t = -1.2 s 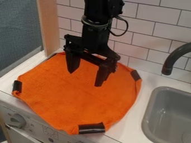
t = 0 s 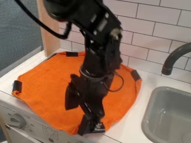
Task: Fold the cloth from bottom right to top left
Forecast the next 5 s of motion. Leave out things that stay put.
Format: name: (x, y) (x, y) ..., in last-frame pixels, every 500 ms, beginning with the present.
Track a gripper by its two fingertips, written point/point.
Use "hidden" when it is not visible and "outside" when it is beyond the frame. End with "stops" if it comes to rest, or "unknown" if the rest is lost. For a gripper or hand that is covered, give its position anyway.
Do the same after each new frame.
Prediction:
orange cloth with black tape: (79, 91) (79, 91) (79, 90) (81, 88) (82, 85) (83, 82) (82, 81) stops
black robot gripper: (68, 109)/(82, 135) (75, 120)/(84, 141) (80, 122)/(84, 133) (85, 112)/(89, 122) (87, 94)/(92, 103) (85, 69)/(91, 75) (80, 67)/(86, 72) (75, 68)/(80, 74) (72, 63)/(80, 71) (69, 58)/(81, 66) (67, 54)/(82, 64)

